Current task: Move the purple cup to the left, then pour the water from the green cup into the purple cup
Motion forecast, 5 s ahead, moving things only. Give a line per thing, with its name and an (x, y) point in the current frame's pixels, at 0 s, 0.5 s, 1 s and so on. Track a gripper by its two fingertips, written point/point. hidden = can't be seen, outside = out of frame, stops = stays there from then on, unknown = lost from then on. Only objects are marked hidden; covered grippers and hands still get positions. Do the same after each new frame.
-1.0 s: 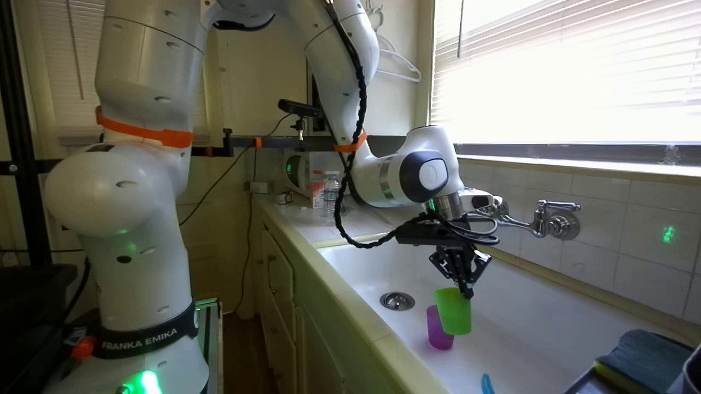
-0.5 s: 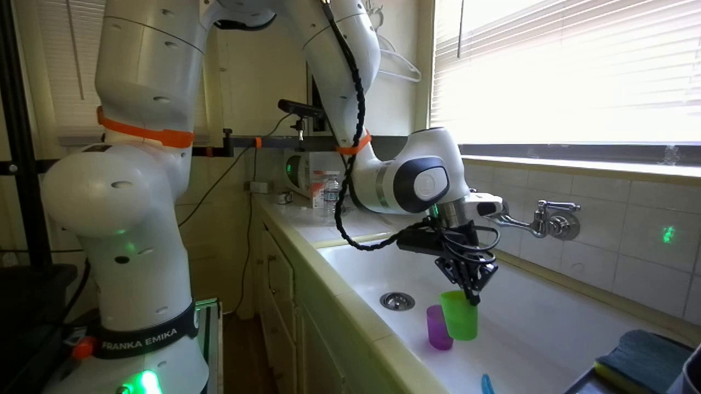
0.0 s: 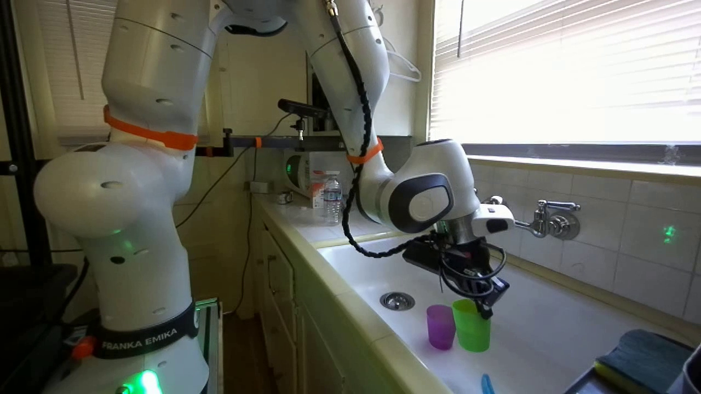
green plastic cup: (472, 326) (480, 339) (486, 348) (491, 357) (495, 361) stops
gripper: (486, 316)/(484, 315) (493, 332)/(492, 331) (504, 347)/(502, 346) (507, 355)/(506, 354) (508, 360)/(506, 359) (517, 364)/(504, 351) (525, 364)/(495, 335) (523, 354)/(489, 325) (510, 337)/(477, 312) (493, 328)/(462, 304) (482, 317)/(453, 295)

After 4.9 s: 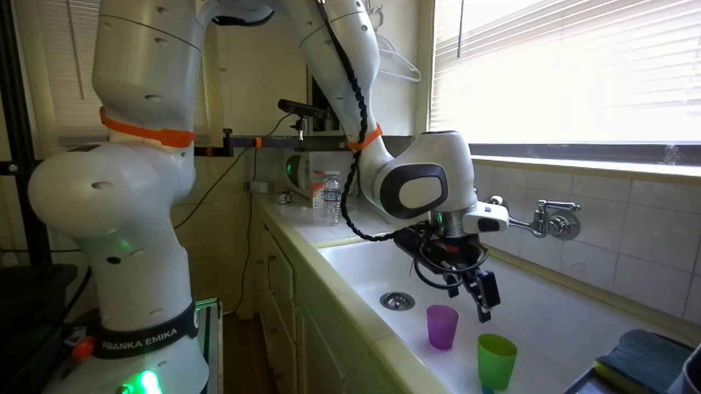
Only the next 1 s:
gripper: (484, 319)/(454, 297) (470, 307)/(442, 287) (464, 299)/(436, 280)

